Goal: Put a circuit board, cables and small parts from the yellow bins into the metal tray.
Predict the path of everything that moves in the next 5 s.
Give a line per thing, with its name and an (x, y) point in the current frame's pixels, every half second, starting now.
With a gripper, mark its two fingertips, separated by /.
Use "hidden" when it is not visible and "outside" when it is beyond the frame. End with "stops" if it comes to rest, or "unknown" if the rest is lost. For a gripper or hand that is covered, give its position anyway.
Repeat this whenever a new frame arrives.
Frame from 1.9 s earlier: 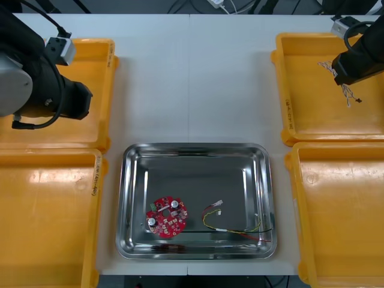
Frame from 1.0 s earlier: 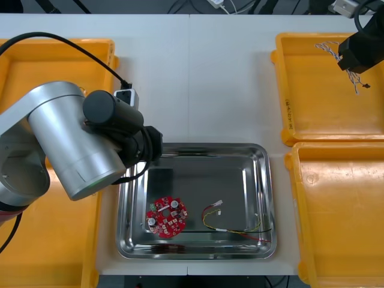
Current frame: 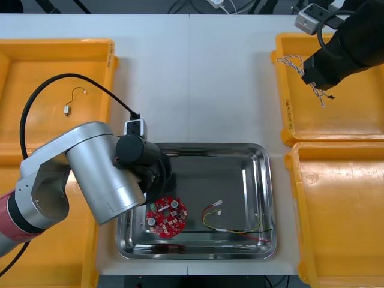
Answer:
blue and white twisted cable: (305, 77) (302, 79) (294, 83) (262, 106) (229, 148) (224, 160) (219, 170) (222, 170) stops
robot's left gripper: (154, 168)/(150, 169) (164, 168)/(145, 171) (164, 168)/(144, 171) (158, 161)/(138, 165) (136, 140)/(115, 145) (108, 122)/(86, 124) (83, 118)/(62, 116) (72, 112)/(52, 110) (69, 106)/(51, 104) (74, 110)/(56, 108) (77, 111)/(59, 108)
robot's right gripper: (304, 80)/(304, 80) (302, 82)/(302, 82) (297, 84)/(297, 83) (259, 108)/(259, 108) (235, 149)/(235, 149) (228, 172)/(228, 172) (222, 173)/(222, 173) (225, 171)/(225, 171) (224, 179)/(228, 164) (227, 181)/(232, 162) (231, 164)/(237, 145)

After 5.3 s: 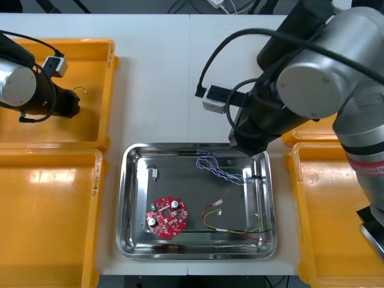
small white connector with short wire: (72, 102) (74, 103) (74, 104) (77, 99) (95, 91) (127, 115) (156, 136) (169, 146) (173, 158) (173, 161) (172, 164)
robot's left gripper: (78, 110)/(60, 107) (71, 108)/(67, 108) (67, 111)/(63, 110) (70, 104)/(66, 103) (91, 102)/(86, 102) (123, 125)/(118, 125) (154, 148)/(150, 149) (167, 155)/(163, 155) (170, 168)/(166, 168) (176, 169)/(159, 170) (180, 167)/(161, 169)
robot's right gripper: (233, 144)/(240, 125) (289, 112)/(304, 98) (343, 110)/(366, 104) (371, 114)/outside (379, 117)/outside (375, 117)/outside (375, 115)/outside (374, 115)/outside (365, 123)/outside stops

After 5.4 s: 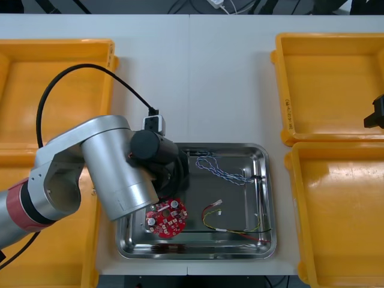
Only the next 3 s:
robot's left gripper: (180, 165)/(160, 168) (158, 146)/(138, 150) (121, 134)/(99, 136) (82, 137)/(60, 137) (41, 142)/(16, 145) (13, 141)/outside (11, 148)/outside

